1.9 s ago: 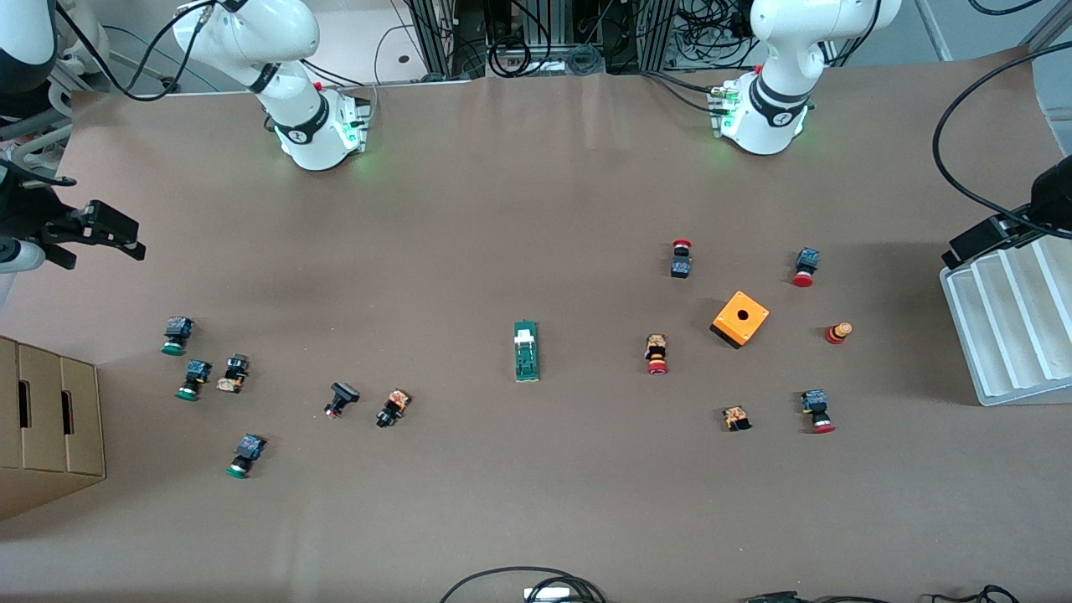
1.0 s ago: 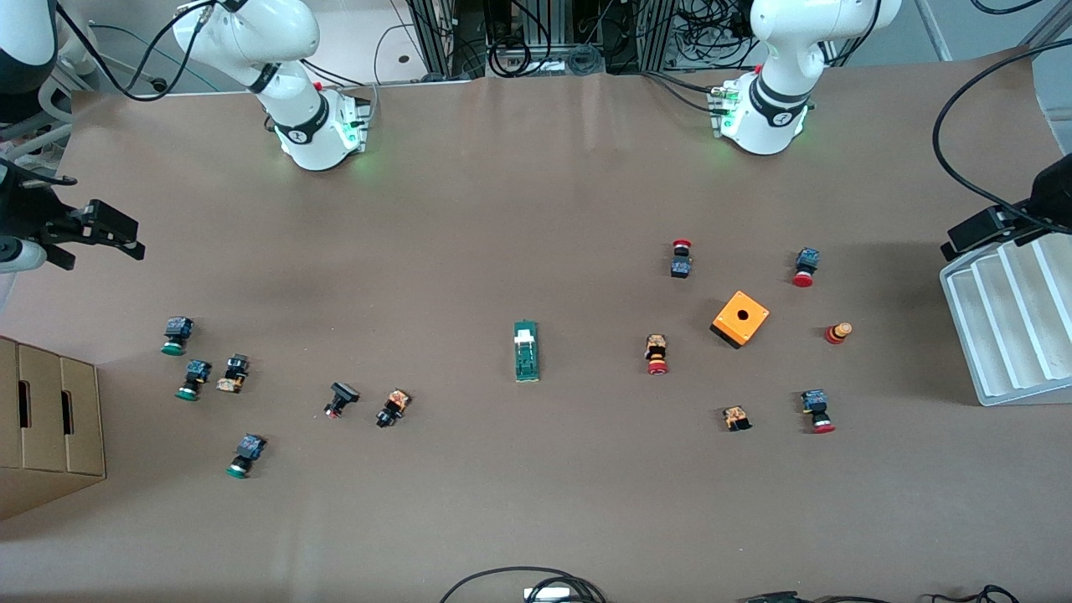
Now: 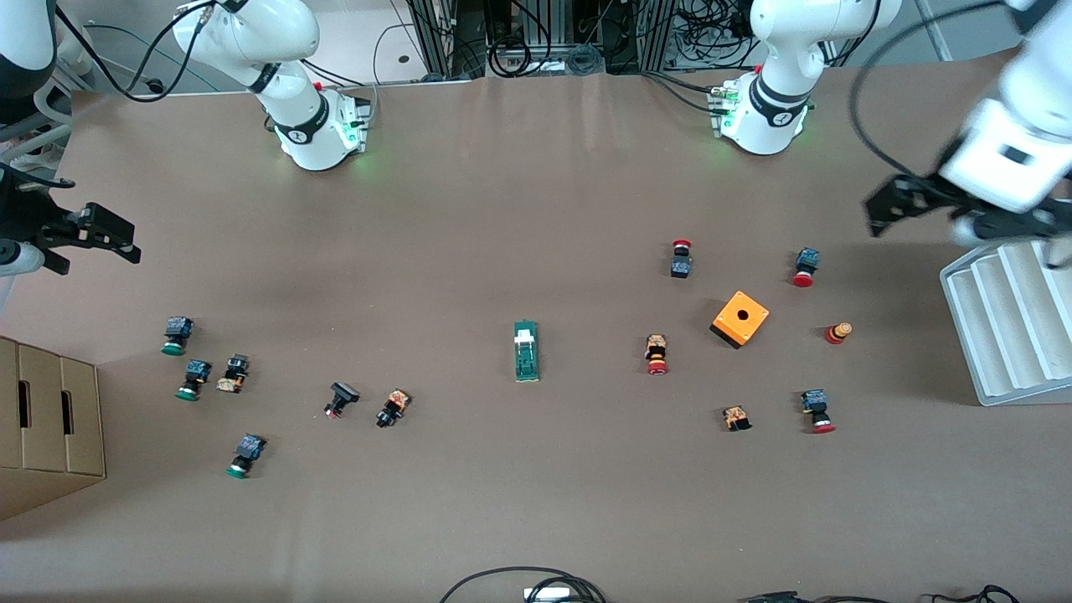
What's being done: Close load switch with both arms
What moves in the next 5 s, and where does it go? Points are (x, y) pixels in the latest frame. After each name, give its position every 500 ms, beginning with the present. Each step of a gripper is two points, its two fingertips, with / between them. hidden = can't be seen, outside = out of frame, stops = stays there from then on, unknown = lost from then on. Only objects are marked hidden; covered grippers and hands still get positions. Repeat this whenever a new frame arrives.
robot's left gripper: (880, 231)/(954, 222) (811, 218)/(886, 209) (693, 187)/(766, 172) (592, 155)/(658, 136) (541, 168)/(598, 145) (515, 214)/(564, 191) (505, 263)/(553, 245) (496, 291)/(542, 279) (494, 307)/(538, 298) (500, 316)/(543, 307) (499, 319)/(542, 312)
robot's right gripper: (72, 269)/(137, 258) (80, 272)/(145, 260) (82, 272)/(147, 260) (83, 273)/(149, 260) (90, 278)/(155, 265) (97, 284)/(161, 271) (98, 285)/(162, 273) (101, 287)/(164, 275) (99, 287)/(162, 275) (102, 292)/(165, 283) (116, 302)/(177, 297)

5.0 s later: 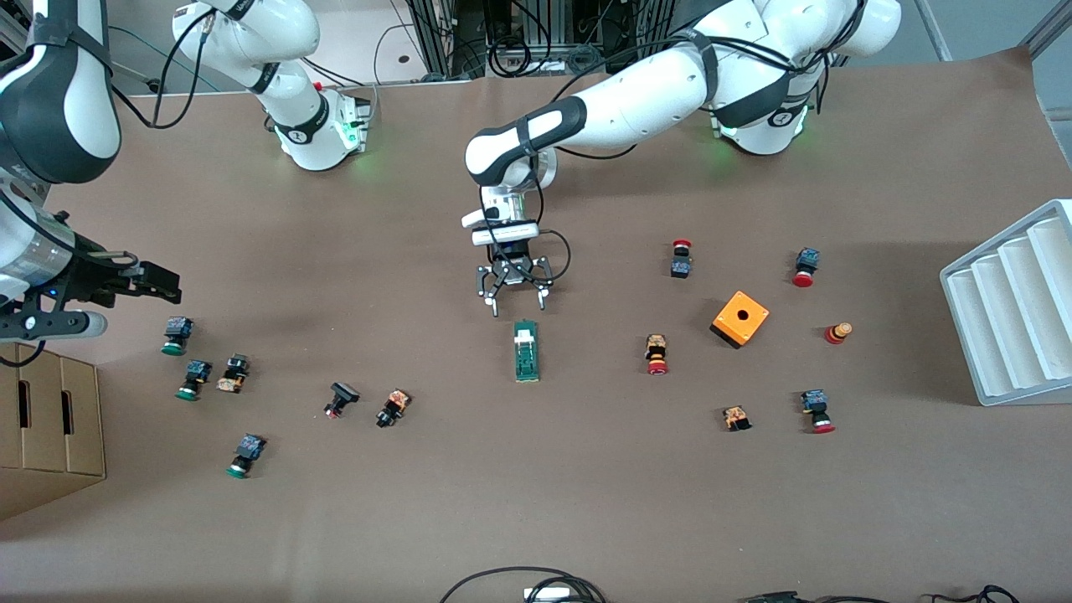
robot's left gripper: (498, 319)/(541, 312) (499, 322)/(542, 317) (509, 331)/(551, 325) (511, 340)/(553, 333) (508, 345)/(551, 338) (510, 347)/(552, 340) (505, 349)/(548, 343) (505, 351)/(547, 345) (505, 351)/(547, 345) (509, 354)/(545, 348) (512, 355)/(540, 350)
robot's right gripper: (117, 302)/(178, 298) (160, 306)/(217, 312) (239, 314)/(290, 333) (333, 320)/(374, 351) (402, 330)/(430, 370) (440, 338)/(461, 381) (438, 340)/(459, 384) (438, 340)/(460, 384) (445, 337)/(464, 381) (470, 331)/(486, 376) (495, 329)/(508, 372)

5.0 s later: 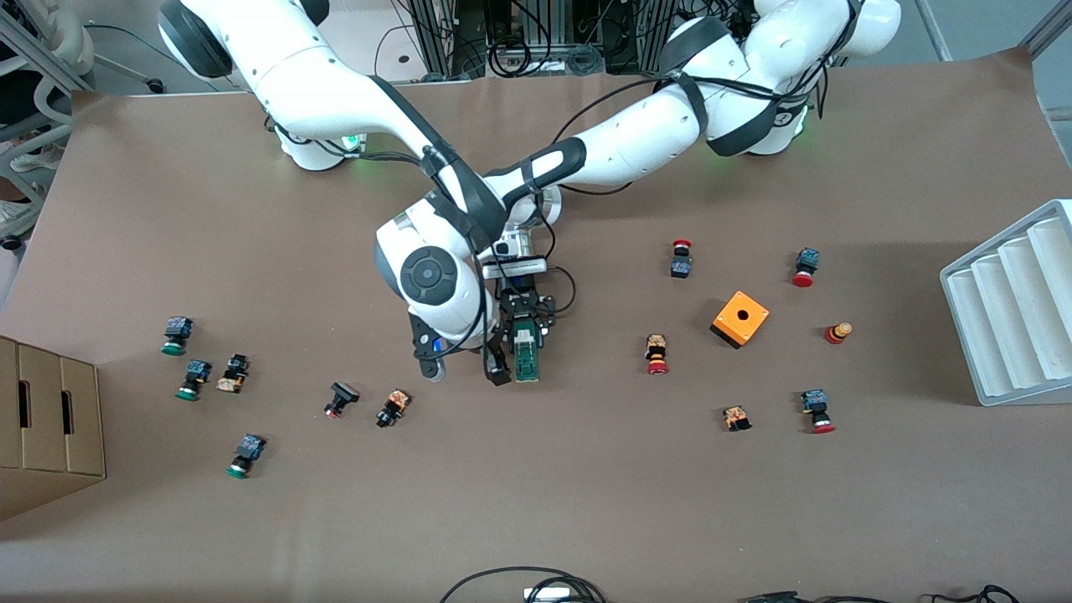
robot's right gripper: (493, 329)/(506, 373) (509, 330)/(517, 368) (516, 329)/(523, 362) (525, 324)/(531, 352) (527, 321)/(532, 347) (528, 322)/(533, 346) (530, 325)/(535, 346) stops

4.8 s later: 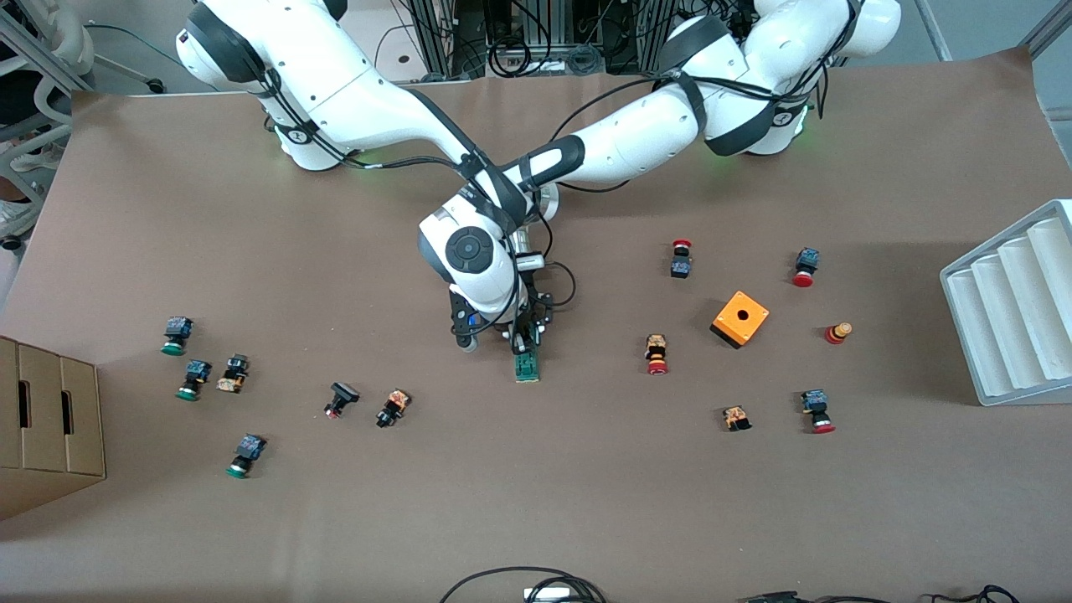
robot's left gripper: (515, 352)/(538, 348) (515, 352)/(538, 348) (515, 352)/(538, 348) (515, 352)/(538, 348) (515, 352)/(538, 348) (515, 352)/(538, 348) (515, 352)/(538, 348) (515, 352)/(538, 348) (505, 347)/(538, 342) (498, 337)/(539, 327) (488, 323)/(531, 311)
robot's right gripper: (528, 332)/(530, 345) (527, 332)/(530, 345) (525, 343)/(527, 356) (522, 360)/(524, 374) (524, 376)/(526, 389) (525, 378)/(526, 392) (524, 379)/(525, 395) (483, 374)/(487, 419) (406, 338)/(425, 386) (293, 295)/(332, 332) (169, 256)/(223, 268)

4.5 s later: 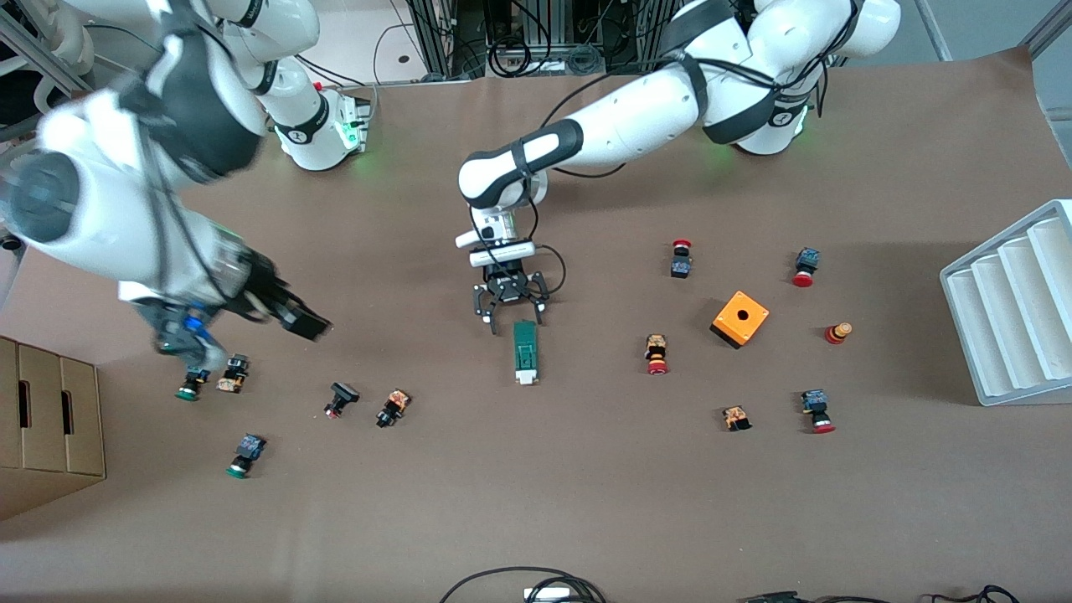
robot's left gripper: (497, 336)/(539, 326) (487, 322)/(531, 310) (480, 286)/(526, 273) (485, 248)/(536, 234) (514, 213)/(576, 199) (579, 204)/(652, 192) (657, 206)/(737, 198) (713, 230)/(792, 227) (816, 255)/(890, 248) (921, 287)/(988, 270) (837, 298)/(901, 287)
robot's right gripper: (287, 292)/(326, 328) (162, 255)/(217, 266) (69, 267)/(131, 262) (65, 285)/(127, 278) (52, 286)/(116, 278) (54, 293)/(118, 286) (73, 296)/(137, 286) stops

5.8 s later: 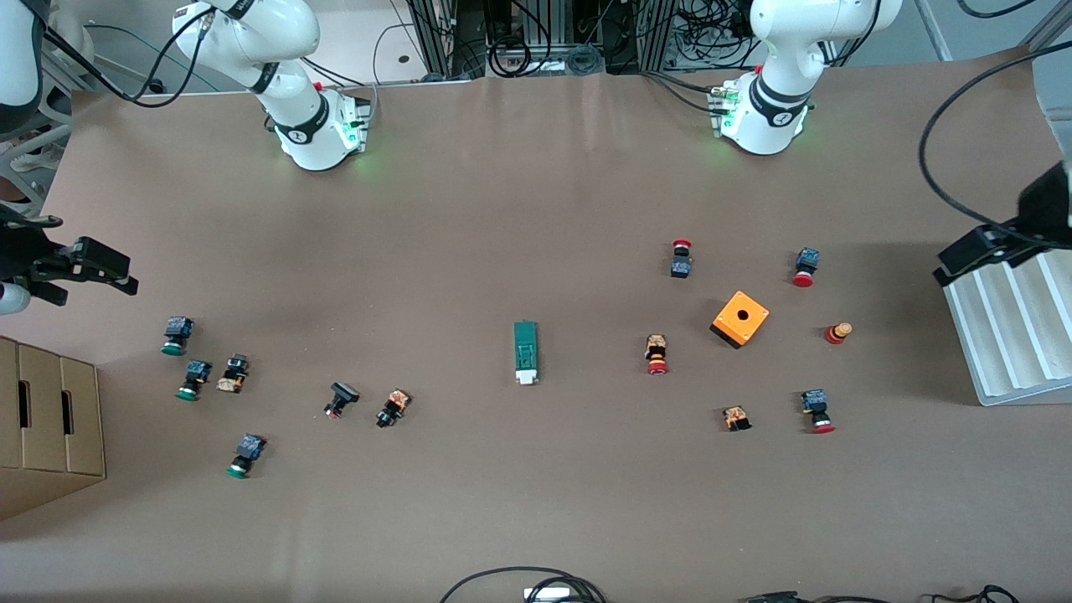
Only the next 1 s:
robot's left gripper: (943, 279)/(1006, 261) (954, 269)/(1020, 254) (964, 267)/(1029, 252)

